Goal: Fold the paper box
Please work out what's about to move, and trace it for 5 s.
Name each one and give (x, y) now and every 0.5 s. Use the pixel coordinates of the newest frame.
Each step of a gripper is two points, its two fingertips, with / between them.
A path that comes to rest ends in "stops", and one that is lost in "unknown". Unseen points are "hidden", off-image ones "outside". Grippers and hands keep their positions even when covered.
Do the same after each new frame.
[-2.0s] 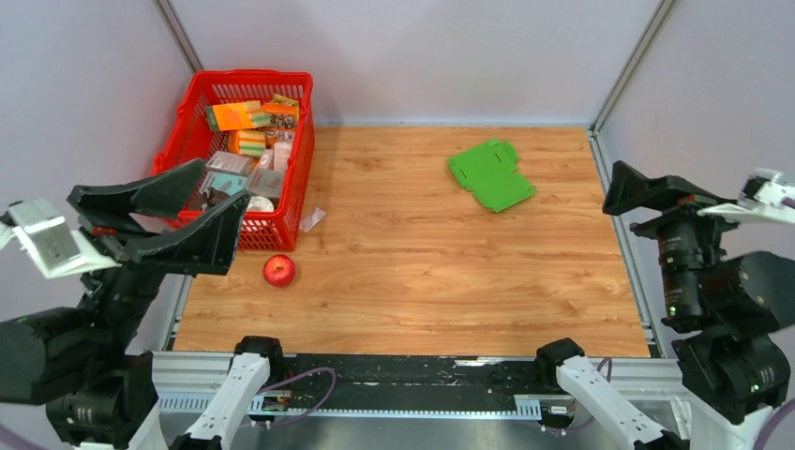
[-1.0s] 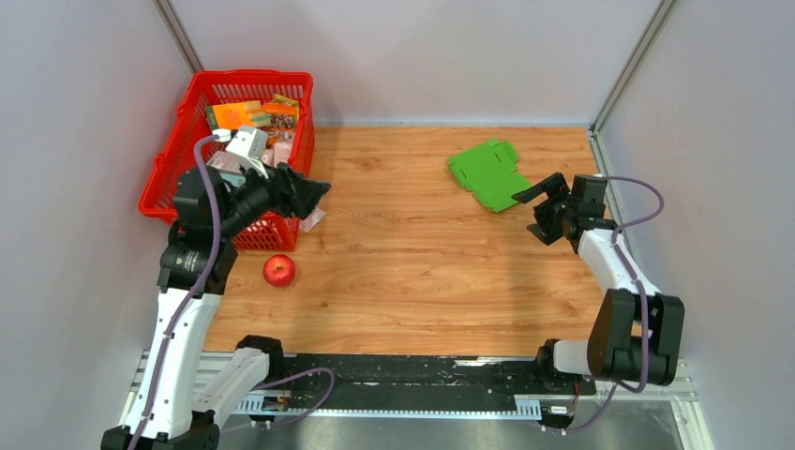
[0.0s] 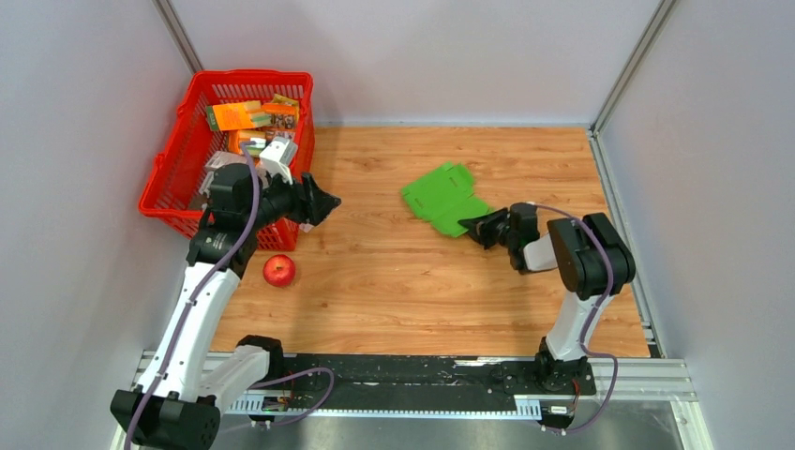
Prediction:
green paper box: (447, 200) (423, 243) (423, 251) (429, 252) (431, 254) (424, 288) (414, 303) (415, 302) (415, 301) (408, 291) (404, 297)
robot's left gripper: (319, 192)/(339, 199) (350, 222)/(366, 226) (349, 259)/(373, 255) (375, 256)/(395, 253) (387, 256)/(387, 256) (393, 259)/(393, 259) (392, 268)/(392, 268) (391, 265)/(391, 265) (389, 263)/(389, 263) (387, 251)/(396, 256) (421, 235)/(421, 235)
robot's right gripper: (462, 219)/(462, 220) (437, 261)/(438, 264) (410, 292)/(423, 301) (452, 283)/(470, 285) (459, 284)/(490, 283) (435, 248)/(459, 243) (428, 246)/(440, 245) (424, 252)/(431, 251) (420, 263)/(423, 263) stops

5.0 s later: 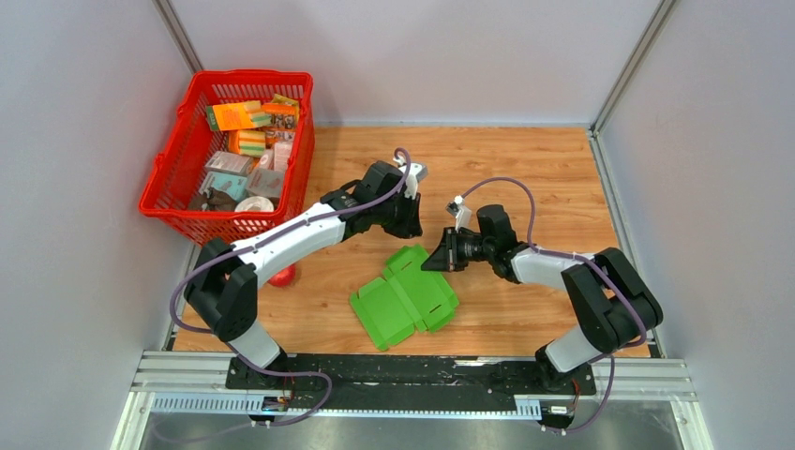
robot's left gripper: (421, 233)/(421, 233) (419, 242)/(419, 242) (418, 232)/(426, 235) (426, 247)/(426, 247) (428, 252)/(431, 253) (392, 247)/(399, 249) (369, 263)/(372, 263) (384, 266)/(384, 266) (398, 281)/(398, 281) (400, 246)/(410, 250) (415, 244)/(423, 250)

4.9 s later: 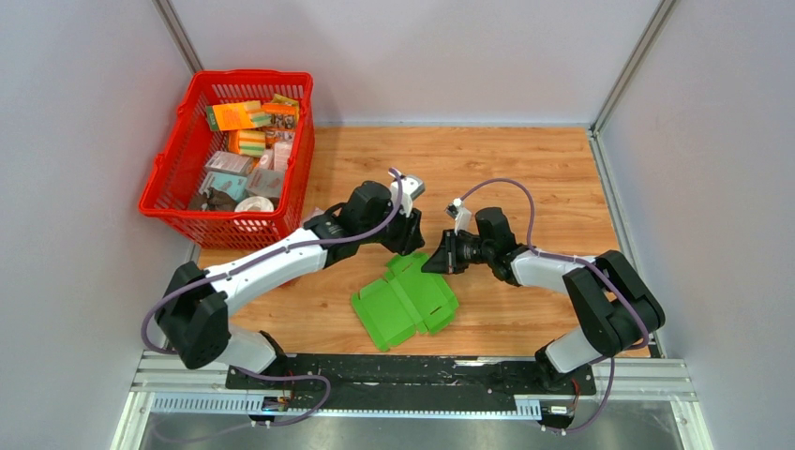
green paper box: (405, 300) (405, 300) (405, 300) (397, 297) (396, 283) (397, 274) (397, 271) (399, 270) (404, 273) (413, 277) (413, 268)
robot's left gripper: (414, 236)/(423, 242) (416, 252)/(422, 258) (416, 253)/(417, 254) (400, 249)/(400, 249) (382, 240)/(382, 240) (377, 231)/(377, 231) (370, 232)/(370, 232) (370, 230)/(370, 230) (369, 232)/(369, 232) (346, 243)/(361, 245) (342, 268)/(359, 272)
robot's right gripper: (422, 267)/(422, 267) (422, 267)/(422, 267) (422, 268)/(422, 268) (433, 244)/(450, 246) (426, 230)/(437, 245) (407, 239)/(413, 253) (405, 223)/(409, 239) (403, 224)/(406, 234) (403, 225)/(403, 225) (409, 237)/(409, 237) (406, 229)/(406, 229)

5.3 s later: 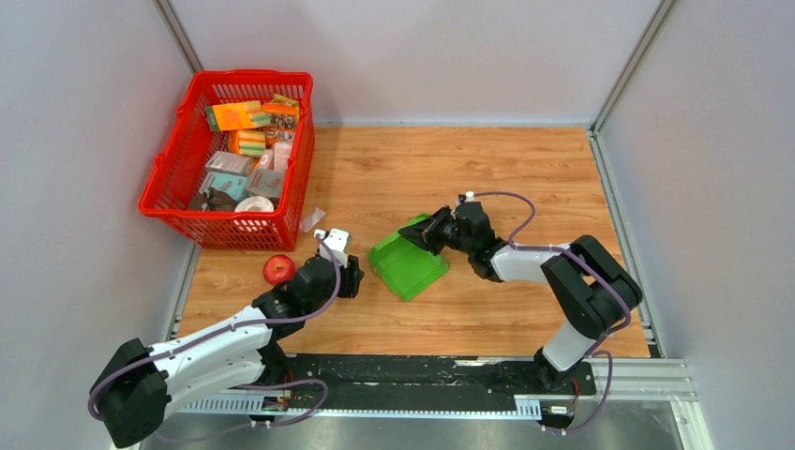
robot's left gripper: (347, 266)/(362, 271) (363, 268)/(377, 274) (373, 265)/(384, 270) (369, 263)/(380, 268) (351, 269)/(365, 274) (375, 257)/(388, 263) (383, 255)/(390, 258) (381, 248)/(384, 248) (382, 243)/(382, 243) (380, 247)/(380, 247) (372, 253)/(372, 253)
robot's right gripper: (401, 228)/(401, 228) (406, 232)/(406, 232) (407, 234)/(407, 234) (407, 235)/(407, 235) (407, 235)/(407, 235) (407, 234)/(407, 234) (409, 236)/(409, 236) (410, 234)/(410, 234) (411, 242)/(411, 242) (411, 246)/(412, 248) (432, 261)/(450, 258)

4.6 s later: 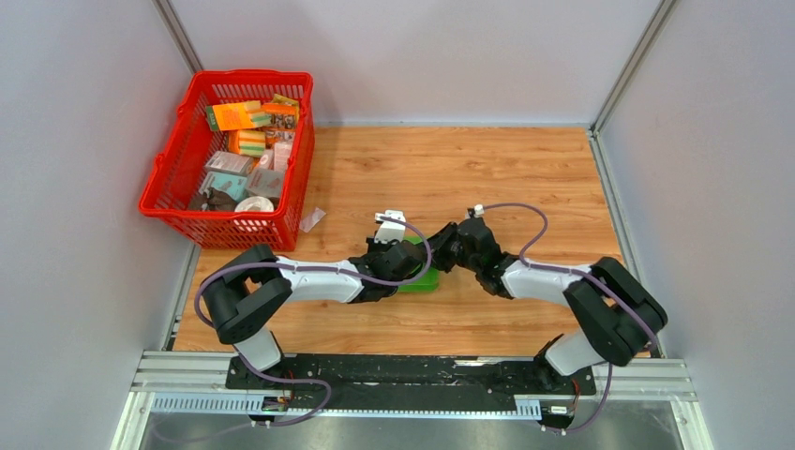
green paper box: (406, 266) (402, 270) (400, 272) (399, 273) (397, 273) (395, 275) (394, 276) stops
robot's left gripper: (380, 247)/(380, 247) (372, 253)/(372, 253) (372, 255)/(372, 255) (372, 256)/(372, 256) (367, 259)/(367, 259) stops
robot's right gripper: (411, 247)/(414, 250) (432, 260)/(450, 257) (419, 251)/(435, 248) (412, 246)/(424, 247) (411, 244)/(411, 244) (420, 246)/(427, 247) (428, 265)/(428, 265) (429, 269)/(429, 269) (420, 265)/(420, 265) (411, 265)/(411, 265) (411, 266)/(411, 266)

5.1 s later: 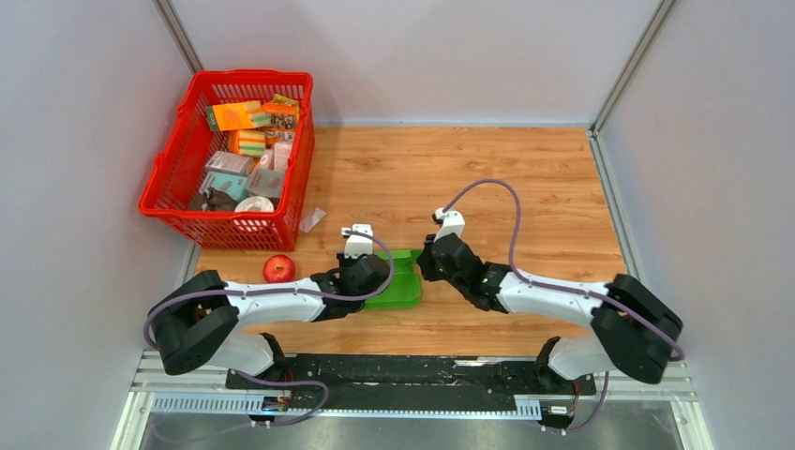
robot's right gripper: (419, 259)/(421, 258) (429, 267)/(437, 266) (420, 270)/(420, 270) (410, 273)/(410, 273) (409, 271)/(413, 270) (407, 279)/(419, 275) (415, 274)/(415, 274) (417, 277)/(422, 275) (420, 277)/(423, 276) (419, 280)/(425, 278) (413, 277)/(418, 276)

